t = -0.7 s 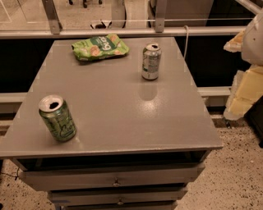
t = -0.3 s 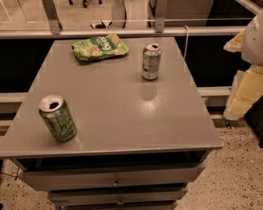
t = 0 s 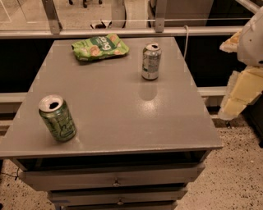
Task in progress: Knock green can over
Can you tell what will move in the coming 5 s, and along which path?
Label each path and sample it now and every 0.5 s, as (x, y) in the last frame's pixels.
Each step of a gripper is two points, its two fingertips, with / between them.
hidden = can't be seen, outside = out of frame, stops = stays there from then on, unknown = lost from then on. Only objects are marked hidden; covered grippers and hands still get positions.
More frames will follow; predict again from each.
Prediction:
green can: (58, 119) (58, 119) (58, 119) (58, 119) (58, 119) (58, 119) (58, 119) (58, 119) (58, 119) (60, 115) (67, 103)
robot gripper: (223, 117)/(221, 48) (187, 118)/(194, 53) (150, 120)/(164, 59) (120, 121)/(139, 62) (112, 122)/(133, 63) (103, 127)/(124, 70) (87, 134)/(110, 80) (71, 137)/(97, 86) (58, 135)/(83, 89) (53, 130)/(74, 91) (61, 118)/(77, 87)

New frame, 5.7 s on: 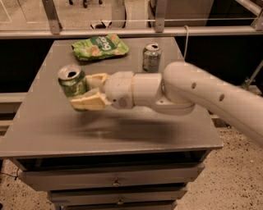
green can: (76, 88) (80, 68) (94, 65) (111, 72) (121, 83) (126, 92) (122, 94) (120, 95) stops
robot gripper: (72, 102)/(81, 81) (78, 83)/(85, 61) (94, 78)/(97, 58) (111, 83)/(111, 66) (122, 93)/(122, 76) (127, 102)/(129, 84) (123, 103)/(126, 86) (121, 108)/(126, 82) (122, 111)/(128, 77) (124, 114)/(131, 73) (126, 116)/(135, 69)

